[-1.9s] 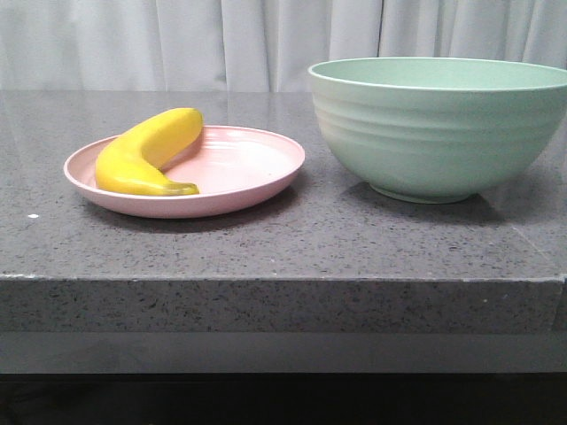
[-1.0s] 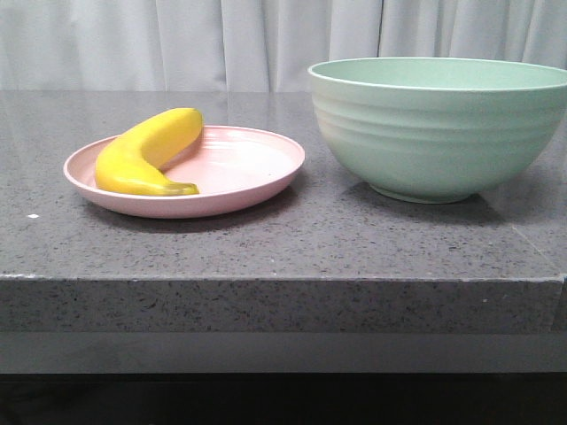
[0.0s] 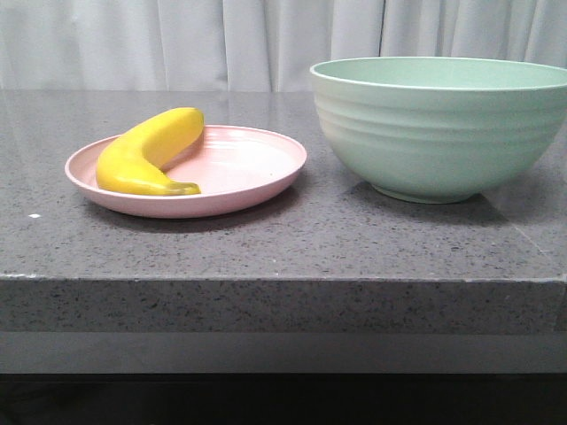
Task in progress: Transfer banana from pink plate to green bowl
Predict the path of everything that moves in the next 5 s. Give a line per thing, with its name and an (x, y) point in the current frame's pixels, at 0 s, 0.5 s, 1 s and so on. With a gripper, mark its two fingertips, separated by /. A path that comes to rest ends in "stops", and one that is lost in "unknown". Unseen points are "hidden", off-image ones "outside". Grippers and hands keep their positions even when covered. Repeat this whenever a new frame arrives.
yellow banana: (147, 151) (147, 151) (147, 151) (147, 151) (147, 151) (147, 151) (148, 151) (156, 136) hidden hidden hidden
robot's left gripper: outside outside outside outside (65, 111)/(117, 113) (99, 153)/(148, 156) (107, 171)/(153, 174) (124, 160)/(154, 162) outside outside outside

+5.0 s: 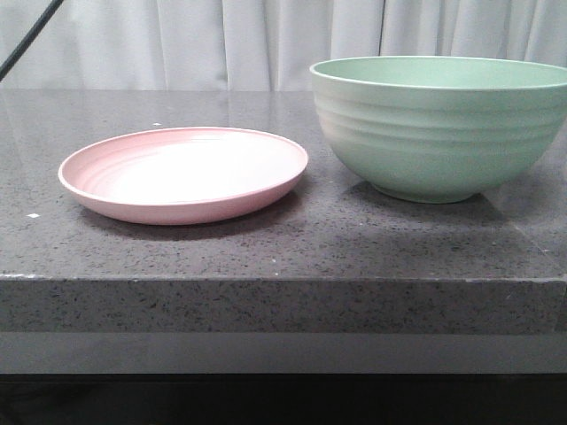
yellow banana: hidden hidden hidden hidden (417, 7) (418, 42) (419, 78) (419, 99) stops
robot's right gripper: outside outside outside outside outside outside outside/(447, 5) outside outside outside outside

